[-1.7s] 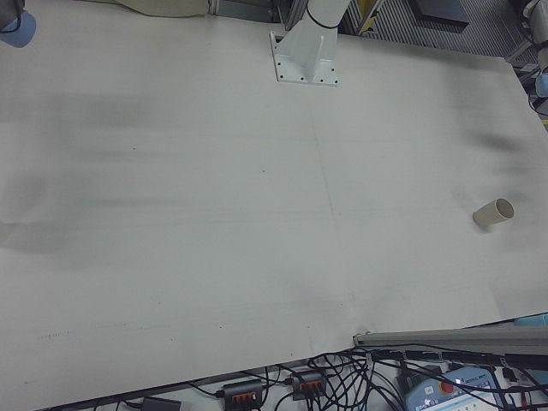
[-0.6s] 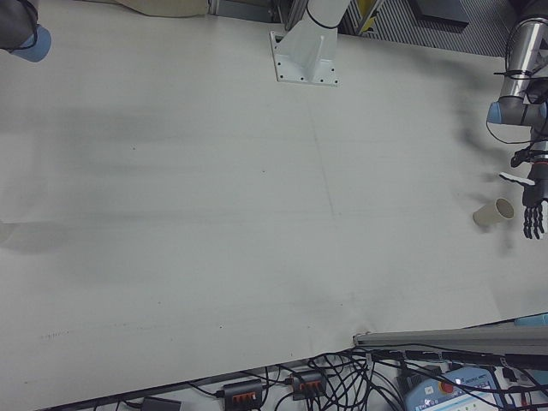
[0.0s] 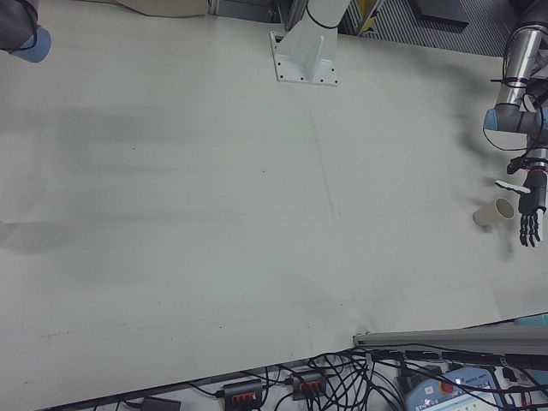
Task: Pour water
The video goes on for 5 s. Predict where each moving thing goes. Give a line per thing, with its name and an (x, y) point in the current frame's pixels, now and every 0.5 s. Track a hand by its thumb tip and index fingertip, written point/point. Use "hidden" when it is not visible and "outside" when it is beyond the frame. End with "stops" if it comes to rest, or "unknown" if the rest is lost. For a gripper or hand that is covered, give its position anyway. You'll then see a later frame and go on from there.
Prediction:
beige paper cup: (494, 212) (494, 212) (494, 212) (494, 212) (494, 211) (493, 207) (494, 201) (495, 195) (482, 191) (464, 191) (460, 193)
right robot hand: (495, 182)/(539, 241) (489, 184)/(531, 243) (483, 186)/(523, 245) (482, 186)/(510, 236) (482, 186)/(494, 223) (480, 188)/(492, 218) (479, 187)/(489, 211) (479, 186)/(487, 204) (467, 185)/(472, 200) (449, 185)/(453, 200) (445, 187)/(449, 202)

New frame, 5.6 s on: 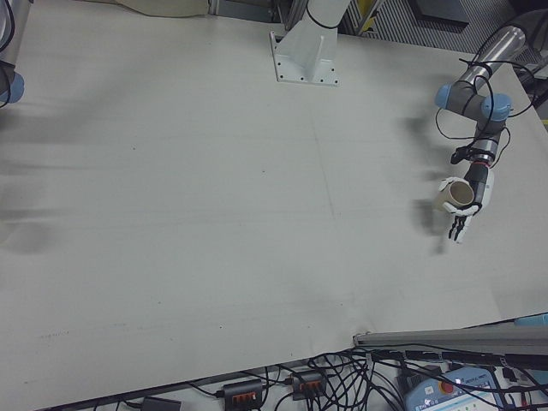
beige paper cup: (454, 196) (454, 196) (455, 196) (457, 194) (451, 191) (433, 187) (388, 178) (364, 172) (339, 167) (315, 162) (302, 161)
white stacked paper cups: (3, 232) (3, 232) (3, 232) hidden hidden (7, 197) (43, 203) (98, 190) (154, 176) (209, 162) (233, 158)
left robot hand: outside outside (10, 193)/(0, 241) (4, 199)/(0, 234) (9, 198)/(0, 224) (27, 196)/(5, 212) (76, 204)/(31, 211) (122, 187)/(89, 198) (169, 169)/(146, 185) (214, 152)/(202, 173) (232, 148)/(232, 171)
right robot hand: (440, 189)/(444, 204) (440, 189)/(444, 204) (441, 189)/(445, 203) (442, 187)/(446, 202) (436, 185)/(440, 199) (418, 180)/(421, 194) (374, 170)/(373, 184) (351, 164)/(348, 179) (328, 158)/(323, 174) (306, 152)/(298, 169) (293, 150)/(284, 168)

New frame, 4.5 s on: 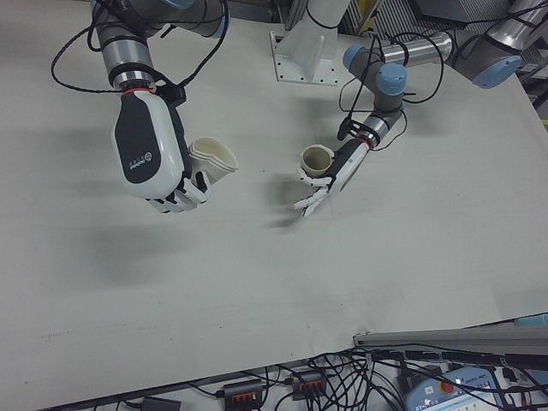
beige paper cup: (316, 162) (302, 161) (291, 160) (291, 161) (290, 161) (292, 158) (312, 162) (350, 176) (391, 191) (445, 207) (500, 224)
white stacked paper cups: (208, 163) (232, 158) (251, 153) (246, 148) (241, 142) (229, 124) (244, 119) (294, 135) (341, 150) (371, 163) (402, 175)
left robot hand: (213, 152)/(201, 173) (231, 148)/(231, 171) (245, 143)/(255, 168) (241, 137)/(251, 165) (238, 131)/(247, 162) (226, 112)/(228, 138) (187, 100)/(181, 115) (123, 102)/(111, 108) (72, 104)/(54, 102) outside outside
right robot hand: (307, 152)/(299, 170) (294, 150)/(285, 168) (283, 149)/(273, 167) (283, 149)/(273, 167) (283, 150)/(272, 168) (284, 146)/(274, 164) (303, 151)/(294, 168) (337, 166)/(333, 183) (375, 182)/(375, 198) (428, 201)/(433, 216) (481, 220)/(491, 234)

